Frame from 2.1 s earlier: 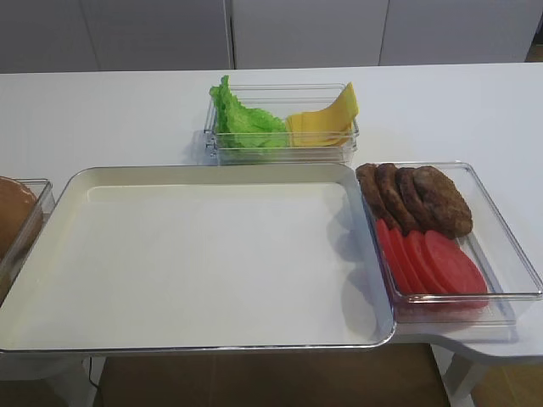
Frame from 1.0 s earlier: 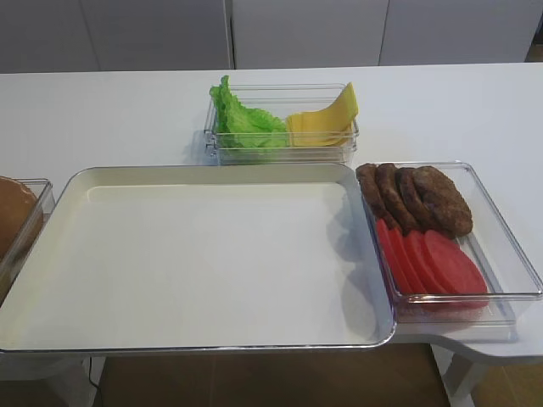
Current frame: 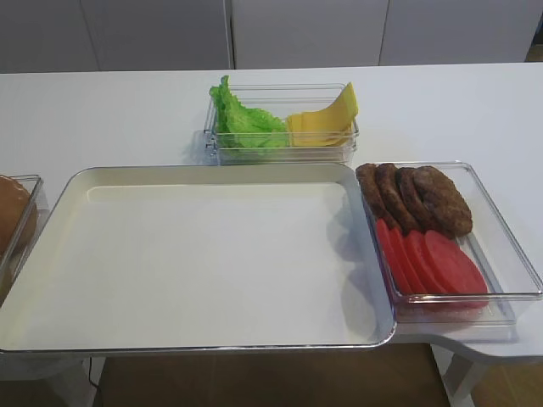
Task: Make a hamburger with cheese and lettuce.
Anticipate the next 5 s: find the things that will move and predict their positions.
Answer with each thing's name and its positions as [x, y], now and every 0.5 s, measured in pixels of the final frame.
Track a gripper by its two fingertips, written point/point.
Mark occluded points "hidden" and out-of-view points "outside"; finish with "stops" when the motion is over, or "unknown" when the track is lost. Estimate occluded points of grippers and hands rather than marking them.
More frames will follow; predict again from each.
bottom bun slice: [3, 214] [3, 214] hidden hidden hidden [129, 173] [169, 203] [170, 210] [170, 222] [156, 238] [155, 238]
robot's left gripper: outside outside outside outside [18, 94]/[32, 101] [141, 152]/[154, 161] [178, 180]/[189, 190] [177, 177]/[187, 186] [182, 196]/[192, 206] [169, 216]/[178, 226] [167, 213]/[177, 222]

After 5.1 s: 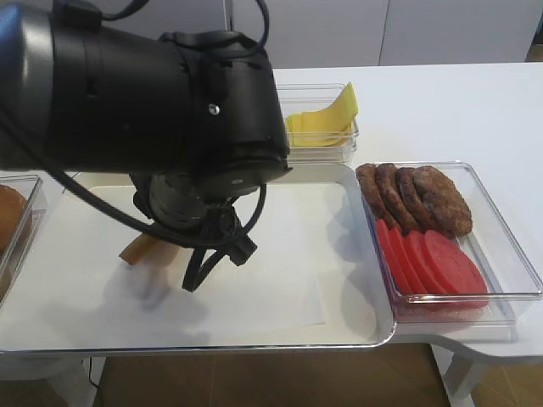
bottom bun slice: [155, 237] [158, 239] [167, 239] [182, 238] [189, 236] [192, 236] [195, 238] [199, 242] stops
robot's left gripper: [167, 213]/[177, 222] [171, 218]/[181, 227] [180, 219]/[190, 228] [196, 221]/[206, 229] [201, 218]/[211, 226] [201, 216]/[215, 226] [199, 218]/[220, 232] [200, 221]/[230, 241] [206, 237]/[240, 257] [217, 208]/[251, 225] [155, 180]/[188, 188]

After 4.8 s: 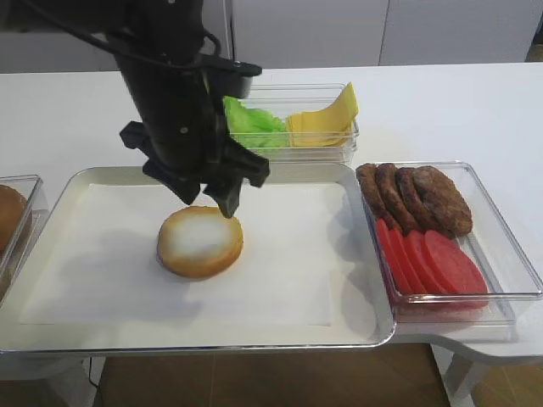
robot's left gripper: [196, 206]/[228, 218] [109, 160]/[143, 163] [16, 141]/[54, 142] outside outside outside outside outside outside outside outside

